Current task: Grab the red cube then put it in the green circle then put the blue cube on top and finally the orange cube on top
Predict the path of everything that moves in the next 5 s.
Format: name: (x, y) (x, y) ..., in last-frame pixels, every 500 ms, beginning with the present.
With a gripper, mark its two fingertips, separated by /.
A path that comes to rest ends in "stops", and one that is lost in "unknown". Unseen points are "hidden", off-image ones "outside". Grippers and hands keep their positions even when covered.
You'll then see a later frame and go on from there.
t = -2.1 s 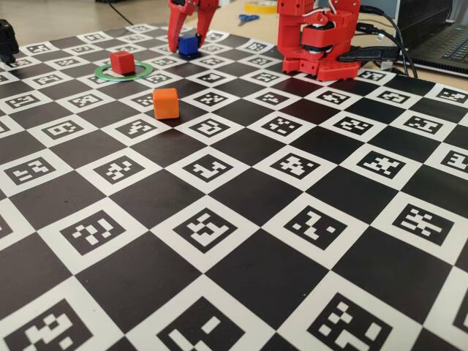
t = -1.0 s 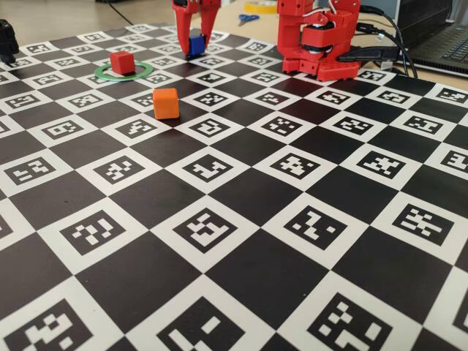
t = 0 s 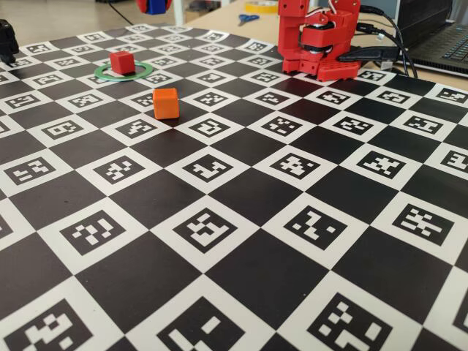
blue cube: (156, 4) (135, 5) (124, 9) (120, 23) (123, 35) (123, 40) stops
red robot gripper: (143, 12)/(166, 10) (121, 13)/(146, 11) (110, 16)/(135, 14) (105, 31)/(132, 28) (110, 45)/(135, 41) (109, 49)/(134, 46) (102, 52)/(135, 49) (89, 51)/(135, 50) (83, 41)/(134, 43) (80, 16)/(132, 24) outside

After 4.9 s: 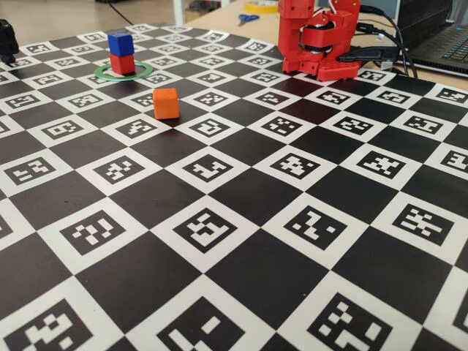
orange cube: (166, 104) (166, 104) (166, 104) (166, 104) (166, 104) (166, 104) (166, 104) (166, 104) (174, 99) (182, 93) (186, 80)
red robot gripper: outside outside outside (144, 33)/(210, 40) (136, 73)/(198, 75) (132, 93)/(190, 94) (130, 103)/(186, 104) (131, 107)/(185, 107) (146, 105)/(191, 101) (162, 103)/(197, 96) (171, 93)/(201, 82)

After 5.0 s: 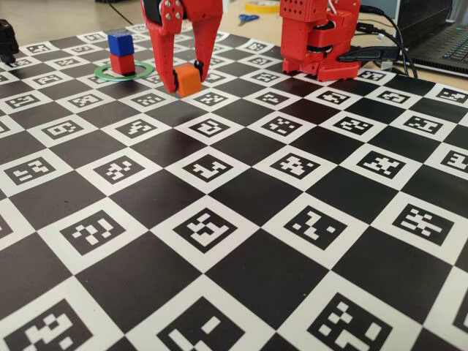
orange cube: (186, 80) (176, 29) (145, 0) (127, 0) (119, 2) (115, 6) (113, 13) (116, 19) (120, 23) stops
red robot gripper: (171, 93)/(201, 82) (162, 40)/(190, 31) outside outside (105, 9)/(132, 5) (101, 13)/(128, 10) (100, 20)/(127, 18) (103, 26)/(130, 23) (106, 31)/(133, 27) (104, 31)/(132, 28) (99, 31)/(132, 28)

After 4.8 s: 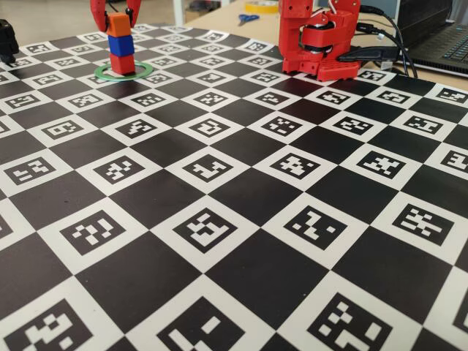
red robot gripper: (102, 31)/(132, 28) (94, 30)/(132, 27) (87, 11)/(133, 12) outside outside outside outside outside (259, 63)/(255, 64) (258, 81)/(253, 82) (257, 87)/(252, 87)

